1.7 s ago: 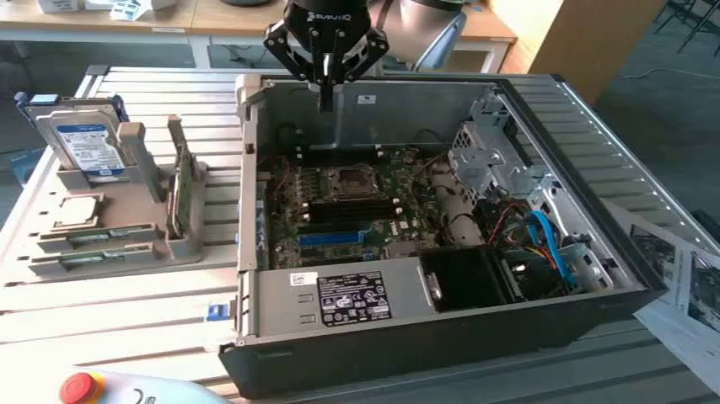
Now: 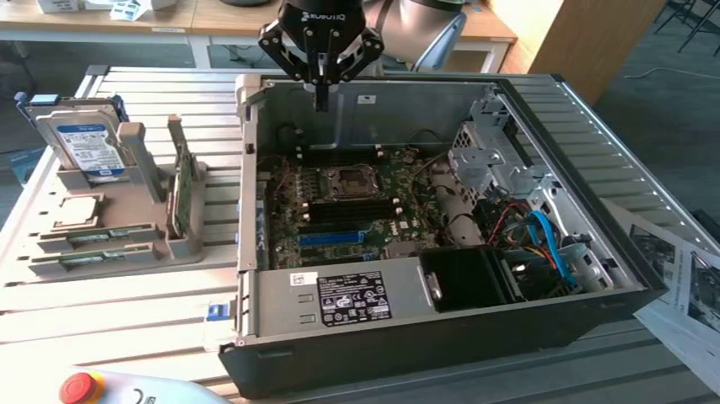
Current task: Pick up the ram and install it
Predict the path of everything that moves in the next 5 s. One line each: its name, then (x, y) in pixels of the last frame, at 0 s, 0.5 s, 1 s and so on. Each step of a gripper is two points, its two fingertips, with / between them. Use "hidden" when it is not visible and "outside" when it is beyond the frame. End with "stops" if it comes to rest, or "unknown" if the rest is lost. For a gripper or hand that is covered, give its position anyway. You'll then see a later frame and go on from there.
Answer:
gripper: (319, 108)/(319, 108) (313, 108)/(313, 108) (305, 109)/(305, 109) (296, 109)/(296, 109) (288, 109)/(288, 109) (279, 109)/(279, 109) (270, 109)/(270, 109) (259, 109)/(259, 109) (248, 109)/(248, 109) (236, 110)/(236, 110) (223, 110)/(222, 110)

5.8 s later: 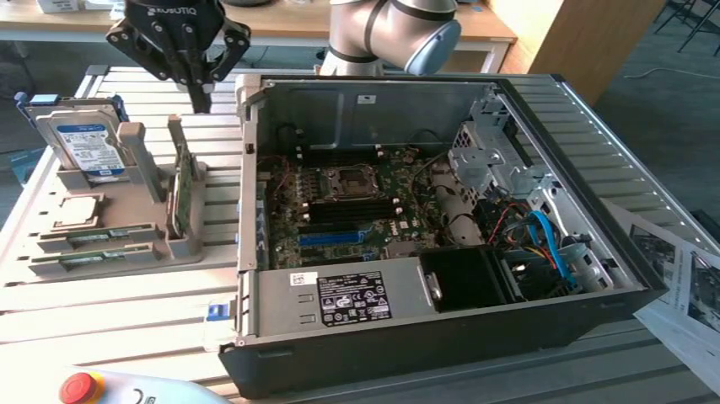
gripper: (202, 110)/(201, 110) (188, 110)/(188, 110) (174, 111)/(174, 111) (160, 111)/(159, 111) (144, 111)/(144, 111) (129, 111)/(128, 111) (113, 112)/(112, 112) (97, 112)/(97, 112) (83, 112)/(82, 112) (71, 113)/(71, 113) (69, 113)/(69, 113)

